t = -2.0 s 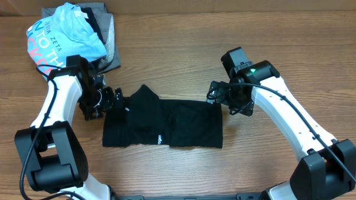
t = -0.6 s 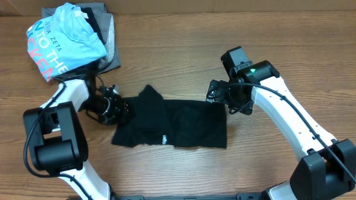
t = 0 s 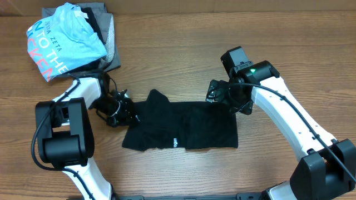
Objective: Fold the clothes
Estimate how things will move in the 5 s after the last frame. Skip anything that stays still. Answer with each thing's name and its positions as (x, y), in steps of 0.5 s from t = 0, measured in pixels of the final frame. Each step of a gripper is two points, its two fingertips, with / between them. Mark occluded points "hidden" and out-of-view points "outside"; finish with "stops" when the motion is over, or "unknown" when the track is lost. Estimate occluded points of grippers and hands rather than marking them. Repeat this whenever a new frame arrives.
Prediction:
black garment with white logo: (179, 124) (154, 115) (147, 117) (142, 115) (142, 115) (142, 115) (146, 116) (153, 115) (162, 115) (172, 120) (176, 123)
robot's left gripper: (137, 124)/(137, 123) (115, 99)/(115, 99) (120, 97)/(125, 95) (92, 102)/(119, 94) (83, 110)/(105, 100) (92, 103)/(113, 95) (112, 105)/(113, 105) (124, 98)/(124, 98) (150, 96)/(150, 96) (179, 107)/(181, 107) (190, 115)/(191, 115)
robot's right gripper: (210, 100)/(236, 109) (205, 108)/(229, 116) (201, 120)/(224, 129) (202, 121)/(224, 130) (202, 122)/(225, 130) (202, 122)/(225, 131) (202, 121)/(224, 130) (197, 122)/(220, 130) (192, 124)/(213, 134) (190, 124)/(211, 133) (199, 118)/(218, 131)

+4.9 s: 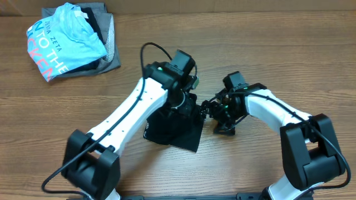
black garment with white logo: (175, 122) (180, 124) (182, 127) (181, 126) (181, 126) (181, 126) (182, 125) (182, 125) (182, 125) (182, 125) (181, 123)
robot's left gripper: (187, 113)/(189, 113) (201, 125)/(204, 126) (195, 113)/(221, 123) (175, 109)/(199, 115) (166, 114)/(166, 114) (167, 122)/(167, 122) (168, 117)/(170, 117) (156, 118)/(163, 119) (144, 98)/(169, 100) (159, 112)/(177, 113) (168, 115)/(169, 115)
robot's right gripper: (196, 121)/(215, 132) (221, 97)/(238, 113) (232, 92)/(247, 108) (233, 94)/(246, 106) (216, 105)/(216, 105) (195, 111)/(195, 111) (199, 120)/(200, 120) (217, 117)/(217, 117) (219, 103)/(241, 112) (243, 93)/(264, 107) (249, 92)/(269, 106)

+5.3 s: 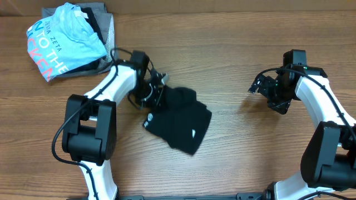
black garment with white logo: (178, 118) (175, 109) (171, 99) (165, 90) (159, 81) (149, 66) (130, 43) (109, 27) (90, 26) (73, 32) (67, 34)
robot's left gripper: (164, 108)/(166, 108) (158, 86)/(163, 87) (157, 87)/(163, 88) (159, 87)/(161, 88) (156, 77)/(158, 77) (141, 59)/(143, 59) (122, 37)/(125, 37) (97, 13)/(99, 13) (65, 16)/(68, 15) (45, 36)/(56, 32) (23, 42)/(47, 30)

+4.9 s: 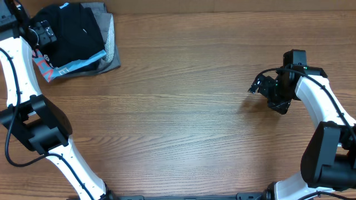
robot's left gripper: (28, 46)/(51, 35) (9, 25)/(36, 9) (66, 41)/(86, 29) (68, 46)/(89, 34) (55, 52)/(81, 41) (49, 55)/(77, 44) stops
robot's right gripper: (249, 92)/(269, 106) (249, 92)/(269, 106) (249, 85)/(268, 99) (242, 84)/(260, 98) (263, 115)/(288, 123) (265, 124)/(291, 131) (268, 123)/(295, 130) (256, 119)/(283, 117) (251, 115)/(277, 110) (251, 113)/(279, 108) (252, 114)/(280, 112)

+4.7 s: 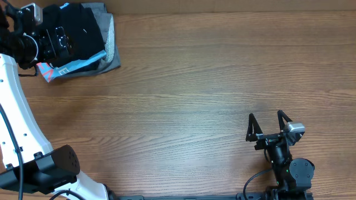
robot's left gripper: (48, 55)/(76, 45) (48, 55)/(76, 45) (48, 55)/(76, 45) (63, 65)/(98, 62) (80, 106)/(116, 107) (89, 114)/(121, 115) (91, 111)/(120, 112) (93, 120)/(120, 115) stops

